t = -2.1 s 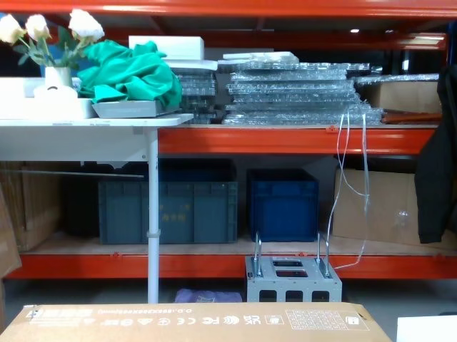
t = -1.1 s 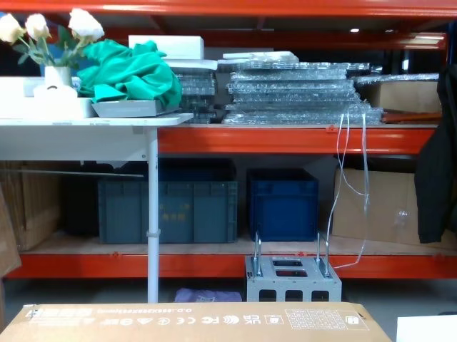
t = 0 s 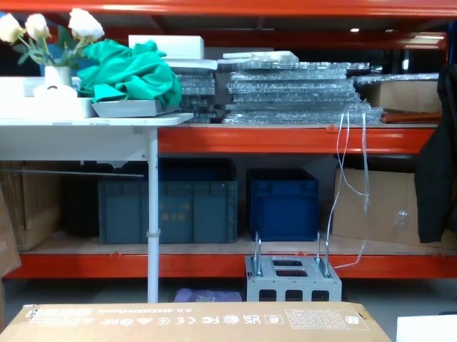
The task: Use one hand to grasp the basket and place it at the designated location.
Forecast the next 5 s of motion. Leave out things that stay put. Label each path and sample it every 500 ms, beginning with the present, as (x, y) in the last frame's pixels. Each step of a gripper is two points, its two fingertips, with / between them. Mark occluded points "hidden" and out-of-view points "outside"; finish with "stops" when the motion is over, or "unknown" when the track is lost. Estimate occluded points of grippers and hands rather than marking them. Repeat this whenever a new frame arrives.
clear plastic basket with wooden handle: hidden hidden hidden hidden hidden hidden hidden hidden hidden (448, 191) (418, 185)

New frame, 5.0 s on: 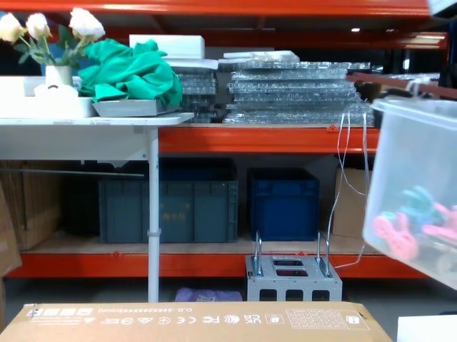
clear plastic basket with wooden handle: (418, 185) (391, 212) (370, 247) (345, 265) (322, 283) (308, 300) (296, 309) (297, 316) (297, 322) stops
black two-finger gripper: outside outside (419, 191)/(417, 187) (378, 236)/(376, 231) (345, 278)/(342, 273) (334, 320)/(331, 315) (330, 341)/(327, 341) (339, 341)/(336, 341) stops

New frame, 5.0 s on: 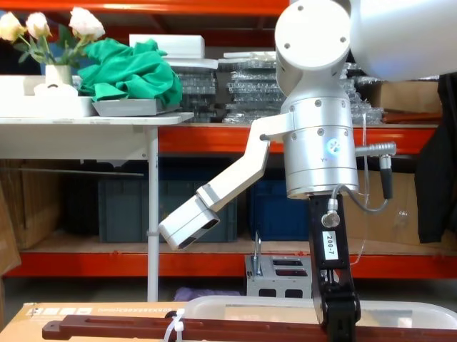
black two-finger gripper: (343, 341)/(339, 341) (349, 341)/(340, 341) (354, 341)/(342, 341) (360, 335)/(344, 333) (363, 297)/(348, 286) (366, 260)/(353, 239) (372, 227)/(360, 200) (375, 217)/(364, 192) (372, 250)/(360, 222) (368, 303)/(353, 270) (376, 341)/(356, 318)

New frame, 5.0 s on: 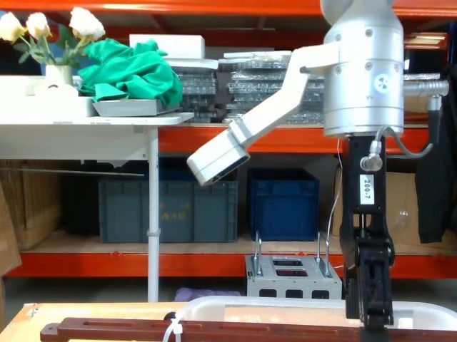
clear plastic basket with wooden handle: (297, 323) (297, 323) (297, 323) (297, 323) (297, 323) (298, 323) (307, 308) (326, 280) (345, 262) (371, 243) (400, 225)
black two-finger gripper: (376, 341)/(356, 318) (379, 341)/(351, 334) (379, 341)/(353, 337) (378, 341)/(355, 340) (376, 341)/(358, 341) (372, 341)/(365, 341) (375, 325)/(369, 322) (387, 279)/(382, 271) (404, 226)/(401, 220) outside outside

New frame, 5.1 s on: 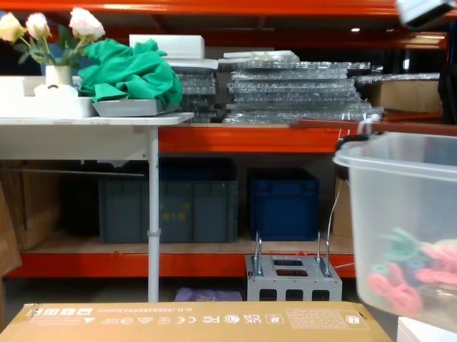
clear plastic basket with wooden handle: (406, 221) (437, 221) hidden hidden hidden hidden hidden hidden hidden hidden hidden

